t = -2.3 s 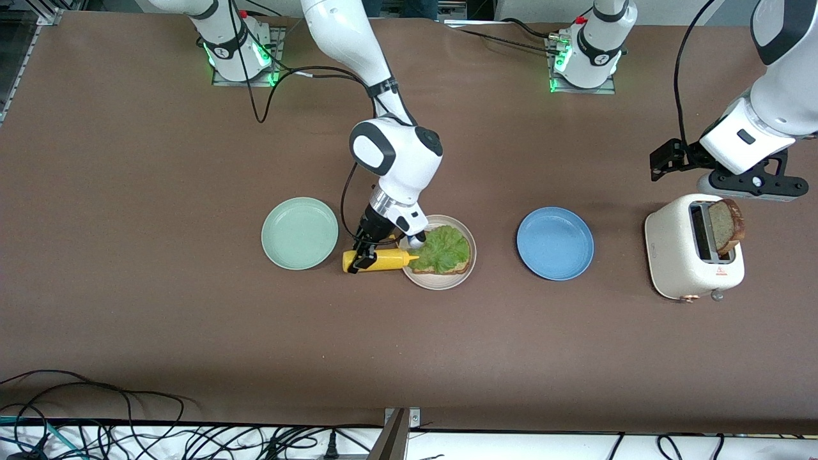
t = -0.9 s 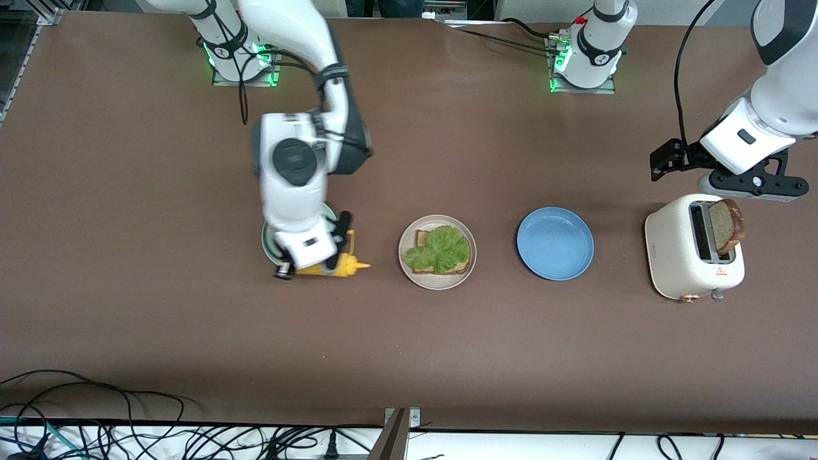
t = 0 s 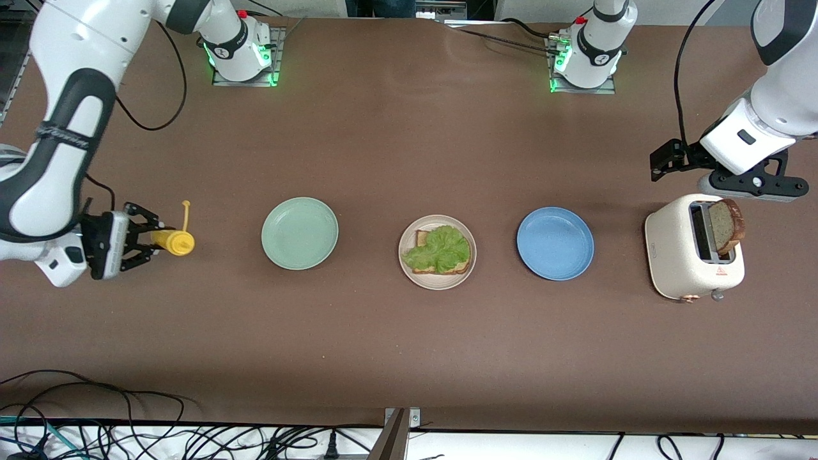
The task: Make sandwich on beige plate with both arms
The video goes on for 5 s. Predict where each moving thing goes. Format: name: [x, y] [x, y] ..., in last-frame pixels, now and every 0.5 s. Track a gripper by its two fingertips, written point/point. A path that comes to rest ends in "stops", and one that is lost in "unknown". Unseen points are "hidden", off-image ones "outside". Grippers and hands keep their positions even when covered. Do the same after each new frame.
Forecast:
yellow mustard bottle: [173, 240] [176, 222] [180, 204] [188, 199] [196, 199] stops
toasted bread slice: [725, 226] [725, 226] [725, 226] [725, 226] [725, 226] [725, 226] [727, 225] [733, 220] [731, 216] [679, 218] [579, 207]
robot's left gripper: [655, 176]/[705, 181] [655, 176]/[705, 181] [655, 176]/[705, 181] [665, 180]/[714, 184] [724, 206]/[769, 208] [717, 221]/[759, 223] [728, 226]/[744, 227] [742, 226]/[748, 226] [753, 203]/[758, 204] [692, 202]/[697, 203] [595, 197]/[599, 199]
robot's right gripper: [170, 245]/[173, 230] [175, 224]/[176, 209] [194, 214]/[193, 201] [197, 215]/[196, 202] [211, 215]/[211, 203] [214, 216]/[214, 203] [216, 217]/[216, 200] [203, 224]/[203, 195] [161, 232]/[159, 200] [126, 243]/[123, 207] [99, 228]/[105, 199]

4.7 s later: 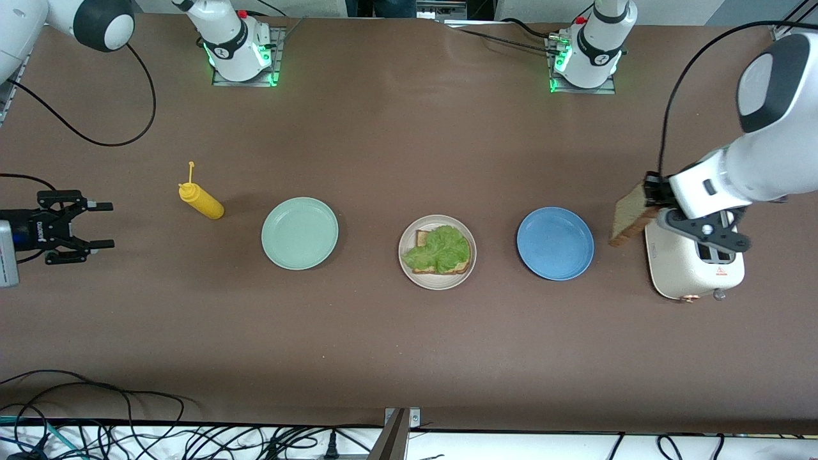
toasted bread slice: [633, 213] [541, 202] [479, 209] [448, 222] [440, 231] [437, 235] [436, 239] stops
robot's left gripper: [647, 202]/[651, 203] [554, 186]/[557, 188] [484, 198]/[487, 199] [461, 224]/[464, 225] [453, 231]/[455, 232] [446, 238]/[453, 244] [454, 241]/[469, 256] [490, 237]/[515, 256] [543, 216]/[581, 232] [625, 203]/[673, 214] [665, 163]/[720, 170]
robot's right gripper: [114, 241]/[114, 207] [94, 219]/[106, 194] [91, 216]/[123, 198] [85, 209]/[136, 199] [85, 197]/[136, 192] [96, 194]/[145, 191] [98, 194]/[147, 191] [105, 194]/[154, 191] stops

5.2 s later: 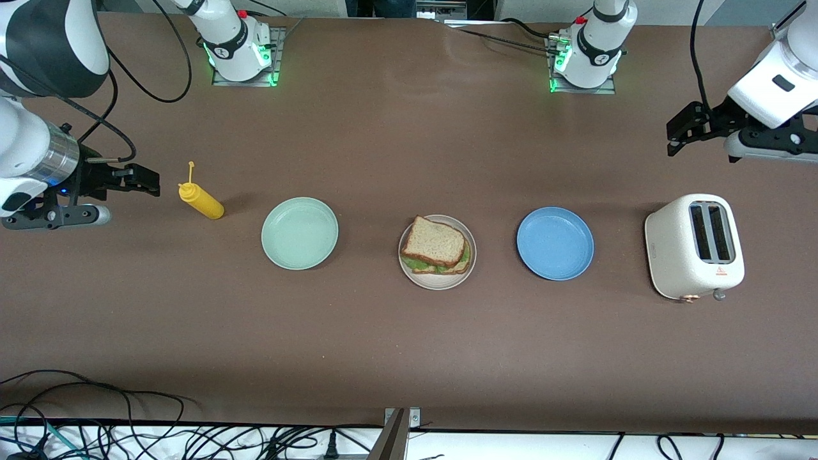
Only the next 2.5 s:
robot's left gripper: [671, 152]/[727, 158] [677, 141]/[734, 145] [659, 142]/[712, 146] [655, 158]/[706, 161] [663, 158]/[715, 161] [662, 158]/[714, 161]
robot's right gripper: [106, 196]/[155, 192] [110, 196]/[159, 192] [110, 196]/[159, 192] [112, 196]/[161, 191] [123, 196]/[172, 191] [123, 196]/[172, 191]

